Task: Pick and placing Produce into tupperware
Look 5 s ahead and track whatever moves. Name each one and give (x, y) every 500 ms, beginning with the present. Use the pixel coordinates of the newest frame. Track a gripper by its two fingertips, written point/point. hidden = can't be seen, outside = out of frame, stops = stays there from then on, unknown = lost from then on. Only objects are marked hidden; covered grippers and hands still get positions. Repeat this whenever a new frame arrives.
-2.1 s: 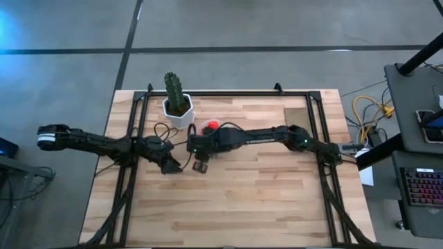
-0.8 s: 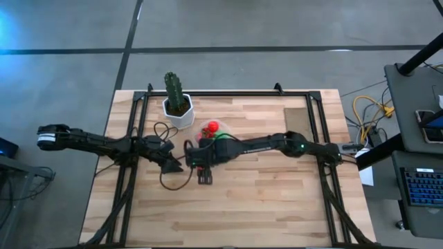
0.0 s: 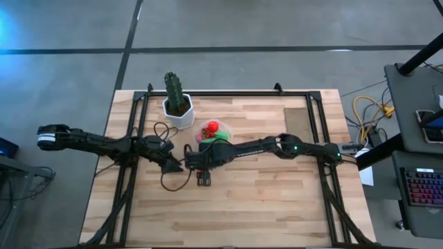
right gripper: (208, 149)/(203, 149) (209, 149)/(202, 149) (211, 149)/(200, 149) (211, 148)/(200, 147) (212, 140)/(201, 137) (213, 129)/(203, 124) (213, 123)/(202, 115) (213, 125)/(202, 120) (212, 141)/(204, 145) (212, 157)/(206, 169) (215, 150)/(210, 162)

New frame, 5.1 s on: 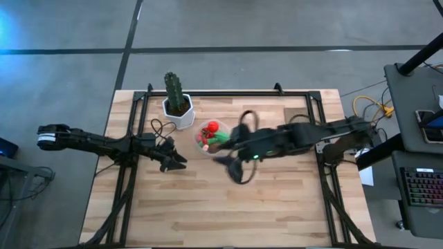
left gripper: (187, 161)/(186, 167) (188, 161)/(186, 167) (188, 154)/(185, 161) (189, 147)/(184, 155) (175, 138)/(168, 150) (150, 130)/(143, 147) (161, 144)/(154, 157) (174, 155)/(166, 166) stops
right gripper: (217, 147)/(212, 159) (248, 140)/(248, 150) (273, 134)/(274, 145) (298, 128)/(301, 140) (298, 131)/(301, 143) (293, 134)/(296, 147) (288, 138)/(291, 150) (285, 140)/(288, 151) stops

